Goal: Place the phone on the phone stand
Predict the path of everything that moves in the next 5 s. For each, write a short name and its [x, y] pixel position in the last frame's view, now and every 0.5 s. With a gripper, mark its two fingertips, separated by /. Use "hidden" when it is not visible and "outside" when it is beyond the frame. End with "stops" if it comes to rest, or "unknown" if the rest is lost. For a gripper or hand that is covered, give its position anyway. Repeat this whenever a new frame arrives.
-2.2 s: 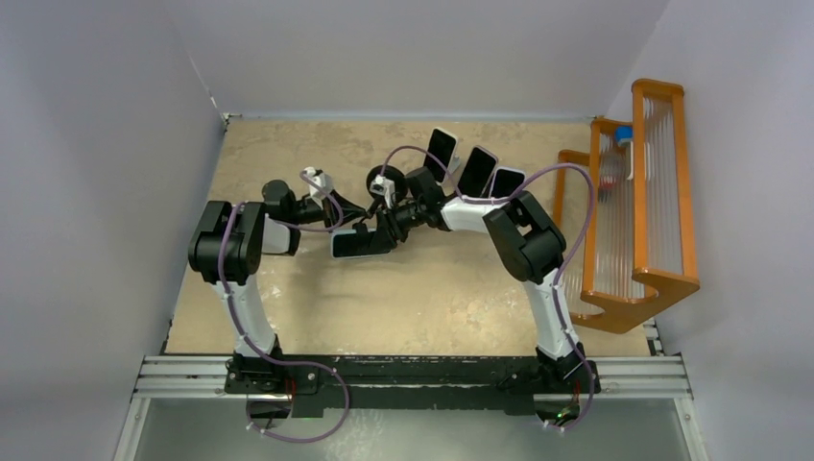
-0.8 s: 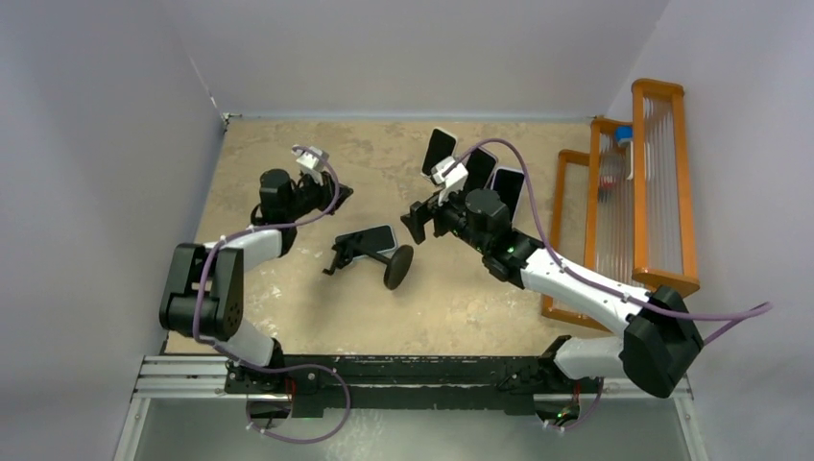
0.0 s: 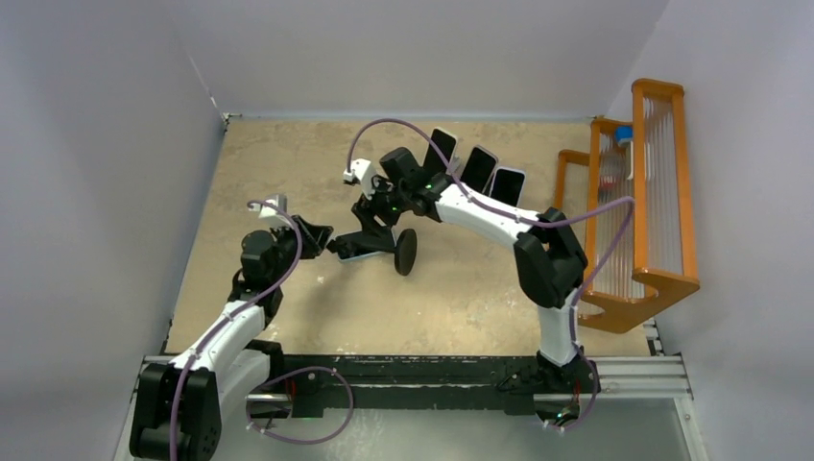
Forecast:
black phone stand with round base: [378, 248] [376, 258] [376, 254] [380, 236] [368, 200] [355, 199] [355, 202] [360, 206] stops
robot's left gripper: [323, 228]/[329, 227] [318, 232]/[324, 231] [315, 236]/[321, 235] [316, 233]/[321, 232] [330, 214]/[335, 214] [327, 212]/[333, 212] [330, 204]/[337, 205] [351, 203]/[356, 206] [364, 202]/[367, 208] [359, 205]/[363, 213] [340, 172]/[350, 177]
robot's right gripper: [364, 234]/[374, 213] [367, 255]/[374, 238] [369, 259]/[370, 257] [371, 223]/[373, 218] [355, 180]/[357, 176] [336, 184]/[337, 180] [340, 186]/[343, 178] [359, 203]/[367, 183] [377, 191]/[384, 159] [383, 200]/[390, 167] [386, 204]/[393, 169]

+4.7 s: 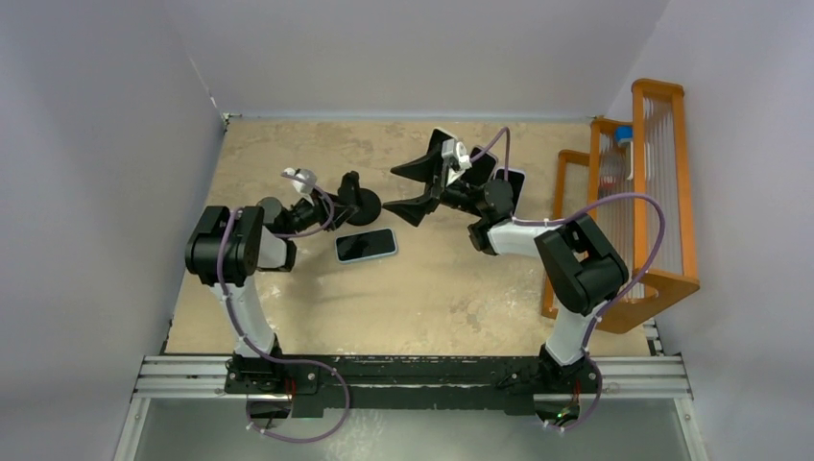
black phone stand with round base: [360, 202] [366, 206] [371, 208] [376, 208] stops
robot's left gripper: [351, 199]/[357, 205] [349, 163]/[357, 171] [363, 185]/[366, 193] [367, 182]/[370, 194] [386, 193]/[385, 205] [391, 199]/[391, 203] stops
robot's right gripper: [383, 203]/[390, 170] [386, 204]/[393, 169] [386, 204]/[393, 170] [386, 204]/[393, 170] [385, 205]/[393, 171] [386, 186]/[402, 169] [377, 219]/[390, 225] [364, 215]/[369, 216] [363, 222]/[364, 223] [366, 220]/[366, 228] [361, 212]/[361, 218]

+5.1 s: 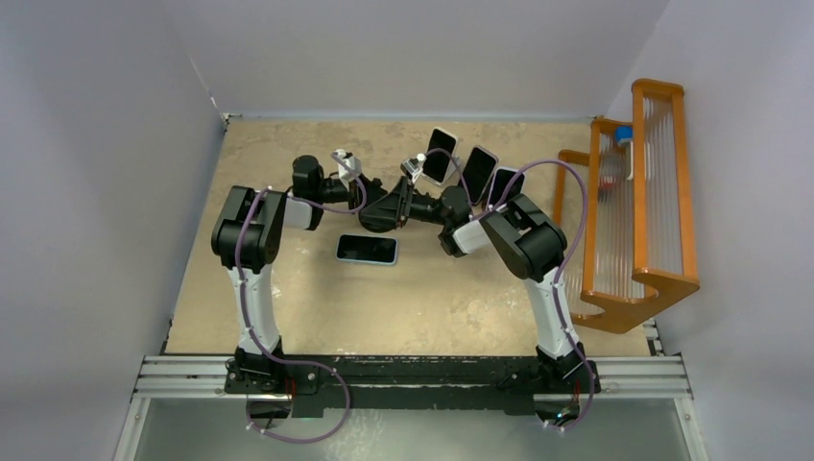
robot's left gripper: [388, 194]/[389, 198] [388, 193]/[389, 198] [390, 191]/[390, 196] [389, 189]/[389, 194] [385, 191]/[385, 195] [384, 190]/[384, 194] [382, 186]/[385, 195] [358, 174]/[370, 192] [346, 181]/[361, 196] stops
robot's right gripper: [361, 212]/[361, 217] [361, 213]/[361, 215] [363, 215]/[365, 212] [358, 215]/[365, 208] [386, 243]/[403, 217] [381, 253]/[391, 222] [380, 262]/[386, 231] [379, 264]/[384, 233] [378, 267]/[383, 237] stops

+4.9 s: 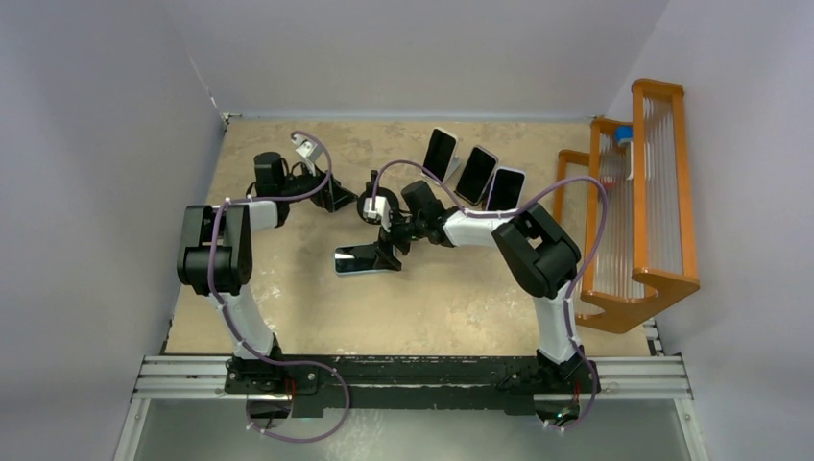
robot's left gripper: [341, 184]/[357, 196] [341, 185]/[357, 198] [342, 187]/[357, 199] [341, 189]/[356, 201] [340, 189]/[355, 201] [340, 189]/[355, 201] [340, 190]/[355, 201] [327, 230]/[340, 227] [304, 215]/[326, 209] [308, 239]/[322, 233] [323, 261]/[339, 254]
robot's right gripper: [374, 269]/[378, 240] [379, 281]/[379, 253] [379, 277]/[382, 247] [379, 279]/[382, 249] [375, 267]/[380, 233] [377, 283]/[381, 251] [371, 284]/[375, 253] [372, 263]/[372, 261] [370, 252]/[394, 230] [384, 256]/[399, 255] [385, 265]/[396, 265]

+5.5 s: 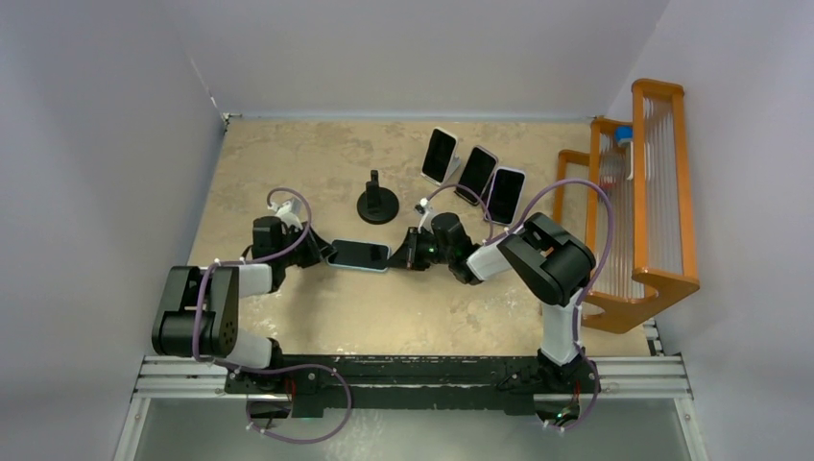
phone in light blue case: [359, 256] [370, 257] [381, 257] [385, 267] [376, 282] [369, 296] [368, 296] [365, 297] [376, 270] [398, 251] [406, 259]
robot's left gripper: [334, 252]/[337, 251] [338, 240]/[340, 239] [364, 247]/[365, 248] [381, 260]/[382, 261] [382, 250]/[383, 250] [376, 259]/[378, 260] [359, 267]/[364, 268] [352, 280]/[357, 281] [346, 276]/[364, 282] [377, 261]/[395, 284] [377, 252]/[399, 276]
robot's right gripper: [385, 264]/[386, 264] [388, 265]/[388, 265] [378, 269]/[385, 269] [378, 276]/[384, 276] [377, 276]/[383, 274] [379, 281]/[384, 278] [378, 280]/[384, 278] [371, 277]/[372, 277] [391, 255]/[392, 255] [419, 229]/[420, 230] [422, 242]/[423, 243]

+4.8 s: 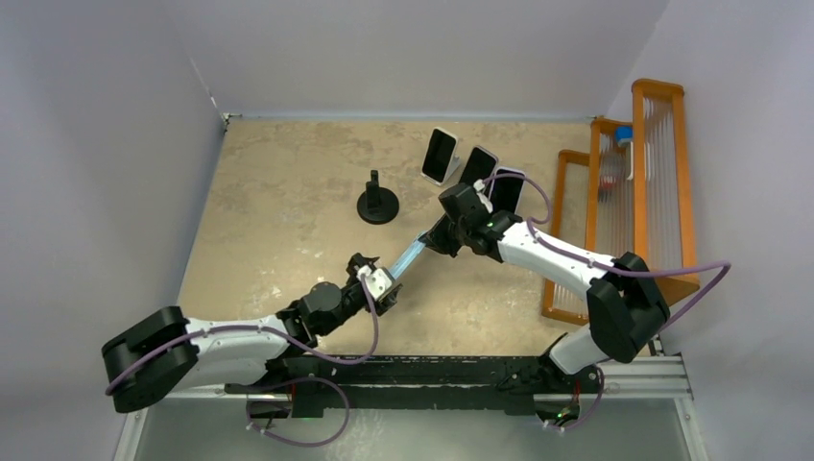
phone in light blue case: [406, 260] [406, 258] [407, 250] [415, 216] [411, 196] [403, 191] [402, 196] [403, 195] [410, 191] [424, 183] [431, 180]
robot's left gripper: [380, 256]/[400, 282] [384, 257]/[402, 277] [389, 256]/[392, 260] [404, 223]/[405, 227] [389, 165]/[388, 168] [383, 184]/[382, 187] [383, 186]/[381, 189] [382, 185]/[381, 189] [383, 180]/[378, 196] [316, 162]/[326, 187] [366, 185]/[372, 203]
robot's right gripper: [423, 241]/[424, 242] [419, 242]/[420, 243] [415, 233]/[424, 242] [428, 211]/[456, 185] [430, 215]/[452, 171] [430, 196]/[438, 167] [422, 205]/[423, 180] [418, 210]/[419, 192] [415, 205]/[416, 202] [439, 190]/[440, 187] [436, 195]/[437, 192]

